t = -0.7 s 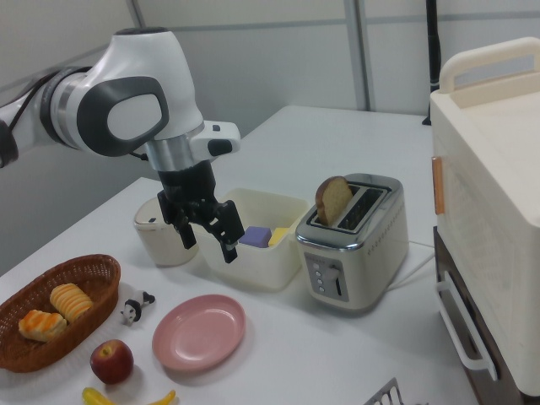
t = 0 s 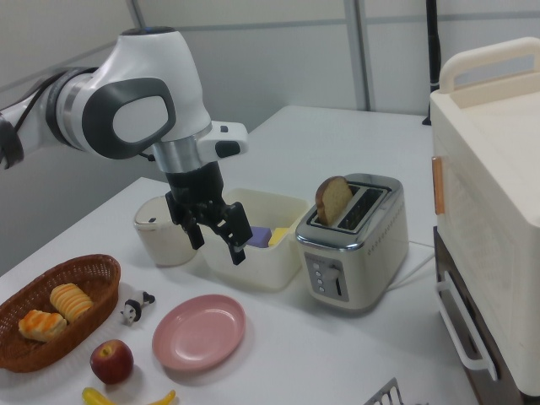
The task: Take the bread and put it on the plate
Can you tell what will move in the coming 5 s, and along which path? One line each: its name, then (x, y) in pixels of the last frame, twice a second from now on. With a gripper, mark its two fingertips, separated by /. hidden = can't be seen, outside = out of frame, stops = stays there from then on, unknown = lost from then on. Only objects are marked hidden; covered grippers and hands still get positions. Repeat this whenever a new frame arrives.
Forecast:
slice of bread: (336, 210) (336, 210) (336, 210) (336, 210) (337, 211) (339, 207) (335, 184) (316, 152) (283, 156) (230, 213) (177, 271)
gripper: (240, 260)/(202, 247) (265, 247)/(228, 236) (302, 222)/(265, 213) (325, 221)/(292, 215) (333, 206)/(311, 203) (326, 204)/(321, 204) (325, 169)/(321, 169) (306, 120)/(302, 120) (270, 149)/(267, 149) (221, 212)/(217, 212) (161, 255)/(157, 255)

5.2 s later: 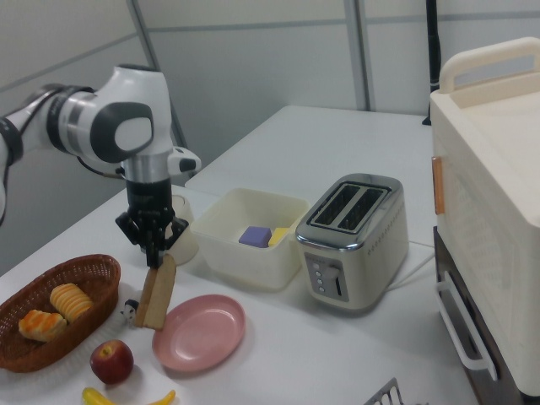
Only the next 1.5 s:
slice of bread: (156, 293) (182, 318) (205, 340) (205, 340)
gripper: (160, 265)/(155, 265) (198, 294)/(168, 290) (243, 292)/(203, 289) (256, 258)/(220, 252)

